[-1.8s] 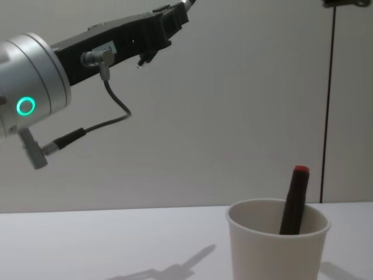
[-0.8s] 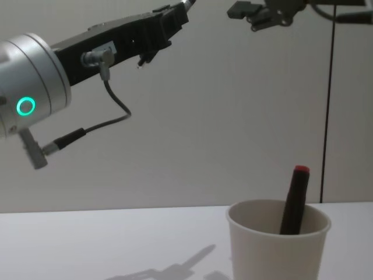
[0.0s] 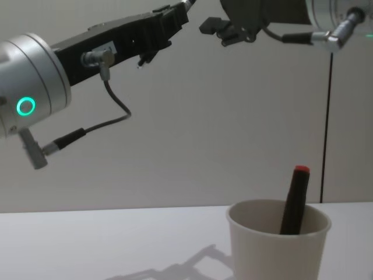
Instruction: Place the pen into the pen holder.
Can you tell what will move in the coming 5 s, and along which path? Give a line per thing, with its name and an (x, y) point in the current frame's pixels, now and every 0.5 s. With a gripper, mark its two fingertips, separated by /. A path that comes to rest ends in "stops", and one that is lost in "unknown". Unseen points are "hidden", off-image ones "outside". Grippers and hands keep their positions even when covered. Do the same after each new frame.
black and silver pen: (174, 26) (174, 26) (174, 26) (174, 26) (173, 26) (173, 26) (173, 25) (176, 20) (209, 4) (267, 0) (267, 20)
left gripper: (184, 13)/(177, 10) (184, 13)/(177, 10) (184, 13)/(177, 10) (184, 13)/(177, 10) (183, 13)/(176, 10) (183, 13)/(176, 10) (186, 12)/(173, 11) (199, 11)/(157, 14) (207, 10)/(148, 16) (172, 13)/(113, 16) (131, 10)/(75, 13)
right gripper: (205, 26)/(210, 0) (202, 33)/(205, 0) (195, 32)/(197, 0) (191, 30)/(194, 0) (190, 22)/(191, 0) (189, 14)/(189, 0) (188, 6)/(188, 0) (190, 3)/(190, 0) (231, 0)/(231, 0) outside outside

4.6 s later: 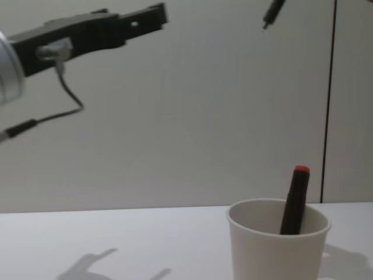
black and silver pen: (280, 0) (264, 25) (248, 51) (236, 77) (239, 104) (242, 131) (246, 159) (254, 188) (261, 217) (265, 235) (265, 235)
black marker with red end: (290, 230) (290, 230) (290, 230) (290, 230) (290, 231) (291, 231) (290, 231) (286, 231) (283, 231) stops
left gripper: (163, 13)/(104, 16) (123, 9)/(67, 13) (84, 5)/(30, 9) (52, 1)/(0, 6) (50, 1)/(0, 5) (48, 1)/(0, 5) stops
right gripper: outside outside outside (216, 52)/(232, 47) (215, 81)/(232, 75) (214, 110)/(232, 102) (211, 131)/(233, 119) (205, 140)/(236, 122) (199, 149)/(239, 124) (207, 135)/(254, 108) (273, 80)/(321, 55)

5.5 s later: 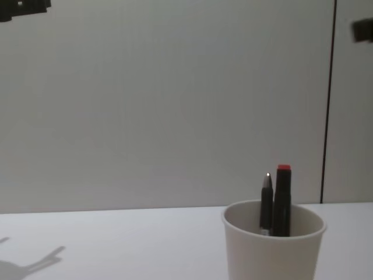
left gripper: (47, 1)/(0, 5) (103, 61)/(52, 54) (158, 121)/(104, 103) (182, 142)/(127, 121) (185, 144)/(130, 123) stops
right gripper: (358, 31)/(372, 12) outside outside outside outside outside outside outside outside (353, 136)/(372, 120) (325, 155)/(372, 135)

